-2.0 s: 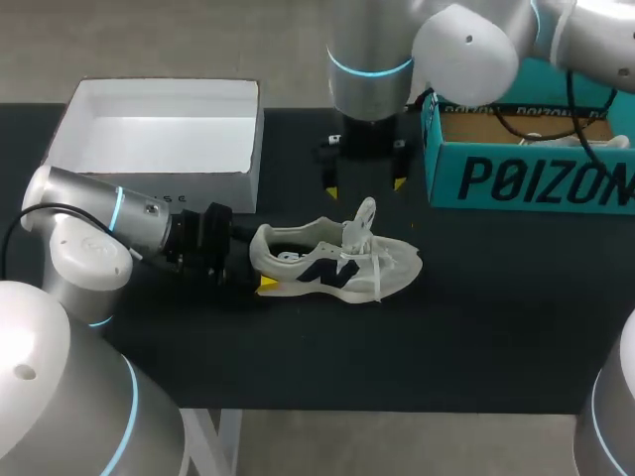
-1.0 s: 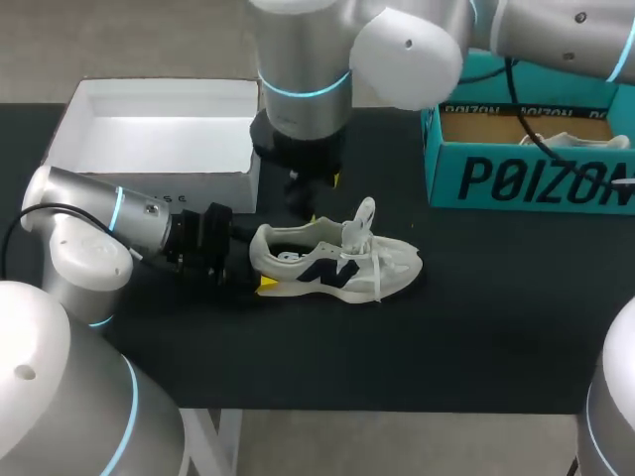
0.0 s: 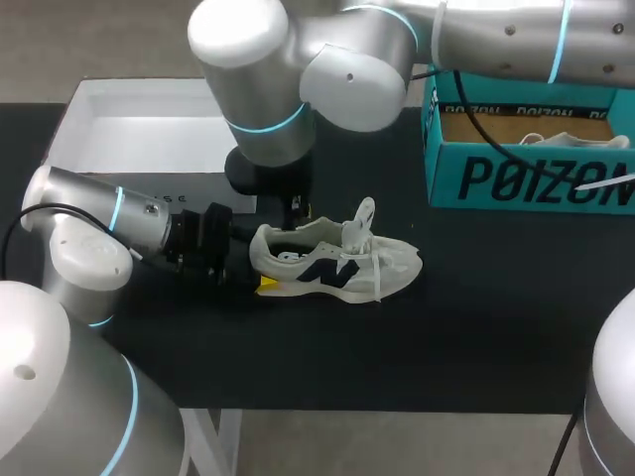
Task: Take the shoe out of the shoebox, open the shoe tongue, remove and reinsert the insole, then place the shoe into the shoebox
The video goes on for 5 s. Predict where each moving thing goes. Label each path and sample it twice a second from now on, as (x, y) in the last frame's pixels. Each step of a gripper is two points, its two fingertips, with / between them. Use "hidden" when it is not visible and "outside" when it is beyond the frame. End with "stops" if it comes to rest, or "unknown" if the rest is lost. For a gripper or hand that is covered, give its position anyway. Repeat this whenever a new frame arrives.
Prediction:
robot's right gripper: (306, 218)/(306, 217) (301, 222)/(301, 222) (310, 235)/(310, 234) (318, 259)/(318, 259) (314, 257)/(314, 257) (321, 247)/(321, 247) (321, 254)/(321, 254) (317, 258)/(318, 249) (317, 272)/(318, 258) (318, 268)/(319, 265) (321, 259)/(321, 258)

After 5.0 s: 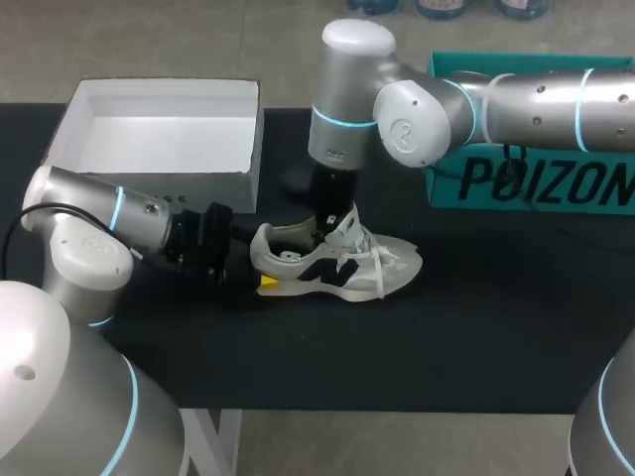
black insole with white logo: (333, 264) (334, 254) (336, 246) (317, 234) (314, 229) (312, 232) (308, 230) (304, 227) (302, 207) (301, 176) (299, 158)
robot's right gripper: (321, 259)/(321, 258) (329, 236)/(329, 235) (333, 228)/(333, 228) (311, 213)/(311, 212) (308, 208)/(308, 208) (304, 213)/(304, 213) (301, 215)/(304, 210) (298, 223)/(298, 221) (289, 195)/(289, 194) (286, 153)/(287, 152) (291, 150)/(292, 149)

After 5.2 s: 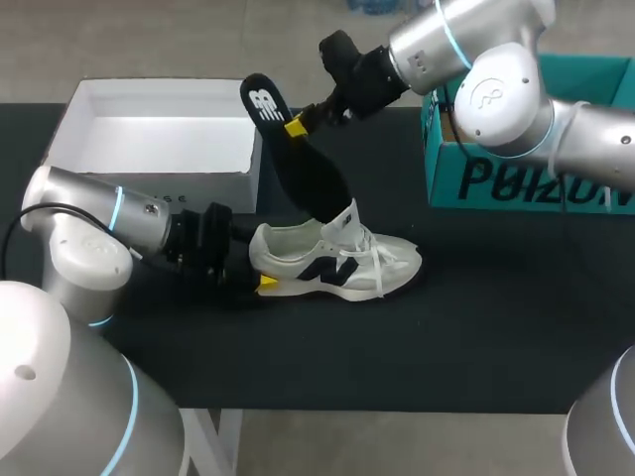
black insole with white logo: (299, 153) (315, 127) (352, 132) (374, 121) (396, 110) (419, 128) (413, 160) (412, 167) stops
robot's left gripper: (275, 252)/(276, 282) (275, 252)/(276, 282) (275, 252)/(276, 282) (275, 252)/(276, 282) (275, 252)/(276, 282) (275, 252)/(276, 282) (275, 252)/(276, 282) (275, 252)/(276, 282) (275, 252)/(276, 282) (272, 250)/(273, 285) (270, 237)/(271, 274)
robot's right gripper: (288, 130)/(289, 129) (312, 104)/(312, 103) (352, 112)/(353, 111) (374, 101)/(374, 100) (398, 80)/(398, 79) (428, 101)/(428, 100) (418, 136)/(418, 136) (420, 141)/(420, 141) stops

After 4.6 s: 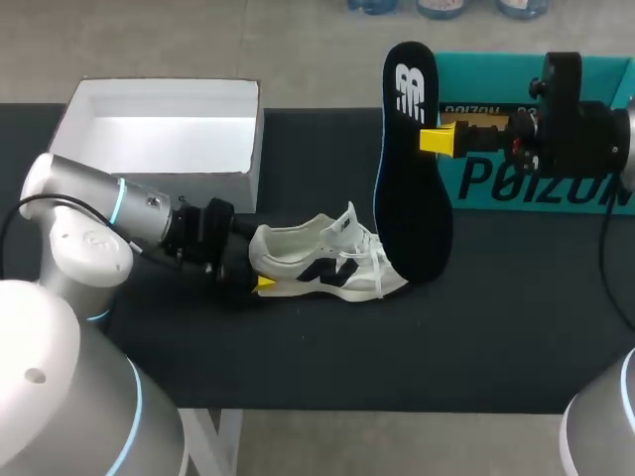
white sneaker: (334, 259) (334, 259) (334, 259) (334, 259) (334, 259) (334, 259) (334, 259) (332, 255) (327, 247) (322, 239) (320, 229)
robot's left gripper: (271, 247)/(272, 284) (269, 234)/(270, 272) (278, 196)/(278, 236) (296, 192)/(297, 225) (304, 198)/(305, 230) (317, 200)/(316, 233) (324, 212)/(323, 232) (332, 224)/(332, 225) (332, 223)/(332, 225) (321, 211)/(320, 212) (322, 201)/(321, 201)

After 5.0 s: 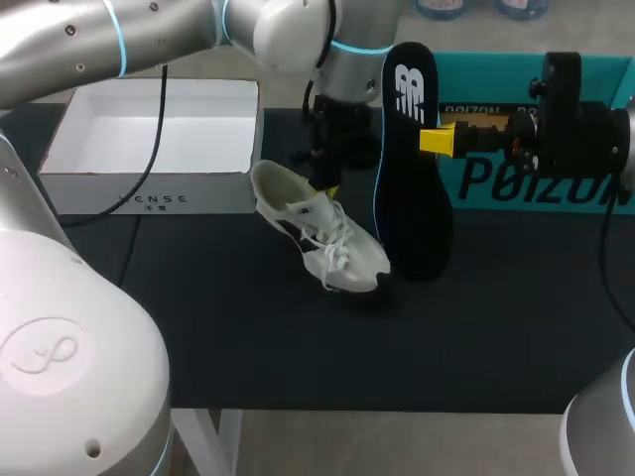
white sneaker: (320, 229) (324, 225) (327, 229) (334, 233) (338, 237) (342, 240) stops
black insole with white logo: (413, 167) (413, 167) (413, 167) (413, 167) (413, 167) (413, 167) (413, 167) (413, 167) (413, 167) (443, 126) (460, 96)
robot's left gripper: (322, 201)/(321, 201) (327, 198)/(325, 197) (335, 204)/(334, 204) (339, 208)/(338, 208) (356, 222)/(349, 221) (378, 211)/(340, 207) (385, 168)/(337, 172) (377, 144)/(327, 154) (383, 136)/(335, 151) (396, 93)/(355, 124) (408, 76)/(373, 112)
robot's right gripper: (420, 141)/(420, 141) (420, 141)/(420, 141) (420, 141)/(420, 141) (420, 141)/(420, 141) (420, 141)/(420, 141) (420, 141)/(420, 141) (420, 141)/(420, 141) (420, 141)/(420, 141) (420, 141)/(420, 141) (458, 101)/(458, 101) (476, 66)/(476, 67)

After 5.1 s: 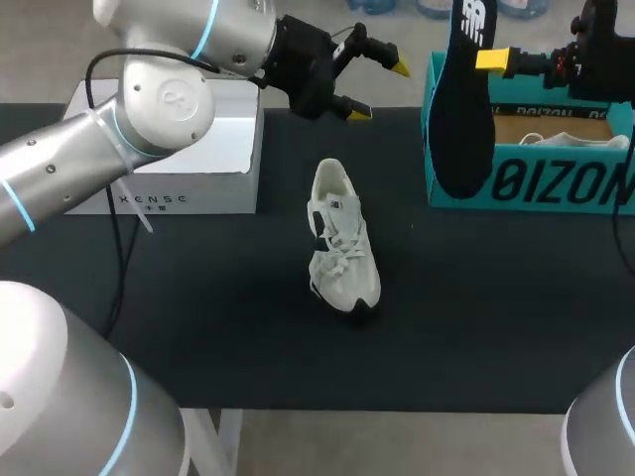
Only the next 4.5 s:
black insole with white logo: (463, 90) (459, 81) (443, 76) (416, 79) (413, 89) (414, 90) (411, 92) (404, 90) (400, 87) (398, 84)
robot's left gripper: (406, 74)/(373, 111) (404, 78)/(379, 112) (407, 76)/(392, 111) (416, 76)/(406, 110) (408, 86)/(405, 108) (409, 104)/(409, 106) (407, 103)/(407, 105) (398, 100)/(398, 101) (391, 96)/(391, 97) (391, 91)/(391, 93)
robot's right gripper: (476, 62)/(476, 62) (463, 50)/(463, 51) (440, 46)/(440, 47) (419, 43)/(420, 44) (421, 56)/(421, 57) (419, 59)/(420, 60) (430, 32)/(432, 57) (468, 23)/(464, 63) (483, 59)/(479, 98) (485, 68)/(483, 106)

